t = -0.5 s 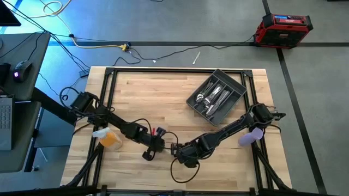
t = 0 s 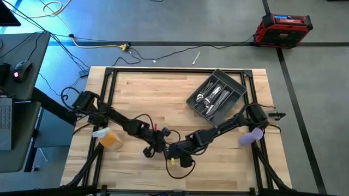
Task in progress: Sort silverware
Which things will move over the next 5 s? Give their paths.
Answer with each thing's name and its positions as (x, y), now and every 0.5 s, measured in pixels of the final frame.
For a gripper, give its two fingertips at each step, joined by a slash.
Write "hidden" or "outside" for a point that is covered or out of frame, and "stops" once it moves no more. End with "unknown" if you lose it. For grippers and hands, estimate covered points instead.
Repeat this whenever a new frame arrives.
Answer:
silver fork: (173, 156) (173, 156) (173, 156) (177, 147) (200, 110) (205, 98) (205, 93) stops
robot's left gripper: (166, 149)/(166, 149) (166, 147)/(166, 147) (169, 143)/(168, 145) (158, 120)/(158, 124) (157, 120)/(157, 124) (157, 120)/(157, 124) (157, 120)/(157, 124) (157, 120)/(157, 124) (157, 121)/(157, 125) (155, 116)/(155, 120) (127, 95)/(128, 98)
robot's right gripper: (174, 156)/(169, 157) (174, 152)/(170, 154) (172, 153)/(172, 154) (171, 141)/(171, 141) (201, 103)/(201, 103) (213, 107)/(213, 107) (217, 106)/(217, 106) (219, 103)/(219, 103) (221, 98)/(219, 96) (216, 102)/(215, 99) (229, 92)/(229, 89)

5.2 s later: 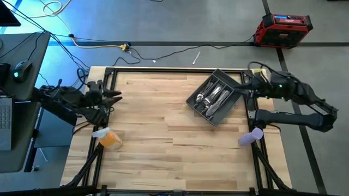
robot's left gripper: (122, 93)/(123, 97) (129, 100)/(130, 103) (135, 106)/(135, 110) (138, 110)/(138, 113) (137, 109)/(137, 112) (134, 95)/(135, 97) (133, 92)/(134, 95) (133, 92)/(134, 95) (138, 107)/(138, 110) stops
robot's right gripper: (233, 91)/(234, 88) (222, 101)/(221, 98) (220, 107)/(220, 104) (217, 110)/(217, 108) (218, 117)/(218, 115) (224, 121)/(223, 118) (223, 121)/(222, 118) (223, 121)/(222, 118) (224, 124)/(223, 122) stops

